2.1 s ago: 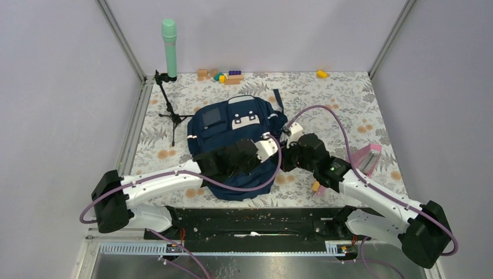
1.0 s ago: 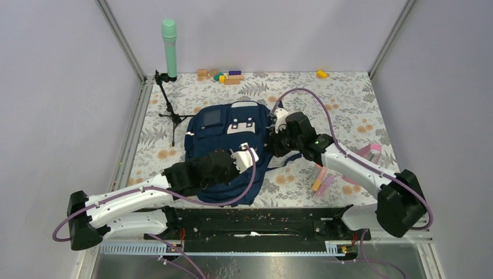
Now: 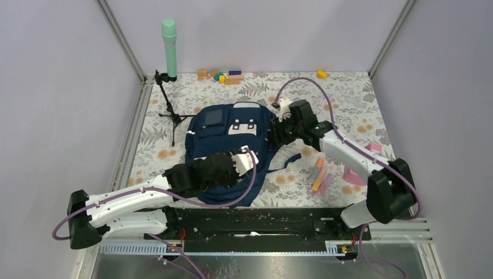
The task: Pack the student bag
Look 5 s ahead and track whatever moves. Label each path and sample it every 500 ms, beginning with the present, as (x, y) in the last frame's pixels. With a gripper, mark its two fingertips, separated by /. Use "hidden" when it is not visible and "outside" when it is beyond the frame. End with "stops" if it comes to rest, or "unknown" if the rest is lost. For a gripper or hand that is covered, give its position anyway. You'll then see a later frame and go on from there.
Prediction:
robot's left gripper: (234, 163)/(240, 173) (227, 154)/(243, 173) (205, 141)/(225, 143) (192, 145)/(211, 140) (204, 138)/(221, 135) (202, 136)/(222, 135) (191, 152)/(209, 148) (201, 153)/(203, 152) stops
robot's right gripper: (270, 141)/(277, 137) (275, 144)/(286, 135) (260, 161)/(265, 146) (254, 164)/(258, 147) (251, 160)/(252, 153) (257, 161)/(257, 161) (259, 163)/(259, 163) (262, 164)/(262, 164) (261, 171)/(261, 171) (254, 177)/(254, 177) (244, 180)/(244, 180)

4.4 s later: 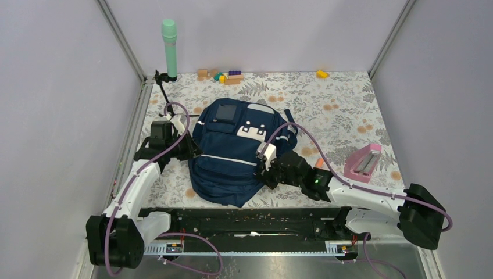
robot's left gripper: (201, 152)/(202, 152) (200, 152)/(201, 152) (199, 151)/(200, 151) (205, 153)/(206, 152) (216, 155)/(217, 154) (217, 155)/(218, 155) (219, 155)/(220, 154) (216, 155)/(217, 155) (210, 154)/(227, 149) (211, 138)/(231, 144) (229, 151)/(244, 169)
robot's right gripper: (255, 176)/(255, 176) (246, 180)/(246, 180) (233, 177)/(233, 177) (243, 169)/(243, 169) (256, 162)/(256, 162) (247, 169)/(247, 169) (229, 171)/(229, 171) (222, 170)/(222, 170) (219, 169)/(226, 158) (253, 155)/(267, 145) (282, 150)/(299, 146)

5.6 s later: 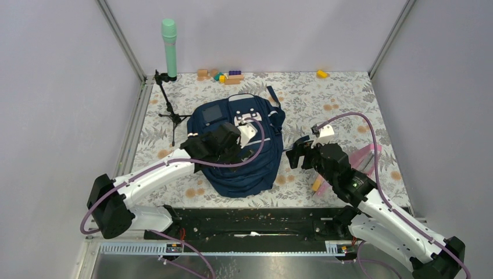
orange-capped highlighter: (316, 170) (316, 170) hidden hidden hidden hidden hidden (279, 163) (271, 160) (257, 153) (243, 146)
robot's left gripper: (223, 143)/(239, 160) (227, 143)/(234, 150) (230, 142)/(231, 143) stops
robot's right gripper: (287, 152)/(305, 148) (288, 154)/(306, 151) (299, 164)/(317, 165) (307, 173)/(321, 175) (306, 171)/(318, 173) (303, 169)/(315, 171) (305, 170)/(310, 171) (296, 166)/(300, 166) (261, 173)/(264, 173) (247, 153)/(250, 154) (241, 140)/(244, 142)

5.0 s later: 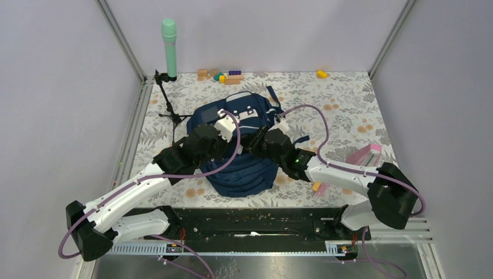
robot's right gripper: (241, 140)/(244, 142) (235, 133)/(244, 137) (235, 137)/(245, 138) (259, 151)/(272, 150) (285, 172)/(304, 173) (302, 174)/(322, 180) (308, 175)/(326, 181) (309, 176)/(325, 182) (307, 177)/(322, 182) (302, 176)/(310, 178) (302, 176)/(307, 178)

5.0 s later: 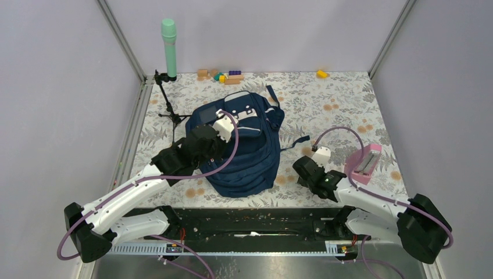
peach and yellow highlighter: hidden hidden (270, 164) (256, 156) (249, 142) (242, 139) (236, 139) stops
robot's right gripper: (302, 176)/(307, 177) (293, 171)/(298, 172) (271, 171)/(276, 170) (256, 164)/(260, 164) (249, 143)/(253, 145) (235, 136)/(242, 139) (241, 137)/(253, 140) (273, 153)/(288, 154) (307, 174)/(325, 181) (313, 187)/(329, 194) (311, 188)/(324, 193)

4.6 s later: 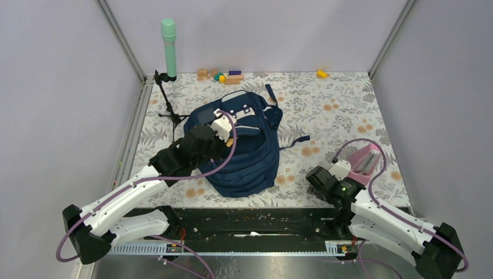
pink highlighter: hidden hidden hidden hidden hidden hidden hidden (281, 165) (253, 155) (247, 144) hidden
robot's right gripper: (313, 188)/(328, 195) (310, 189)/(322, 193) (299, 183)/(304, 184) (294, 182)/(299, 183) (289, 181)/(299, 182) (292, 180)/(297, 181) (296, 181)/(300, 182) (276, 176)/(280, 176) (250, 163)/(254, 163) (245, 146)/(248, 147) (239, 137)/(244, 139)

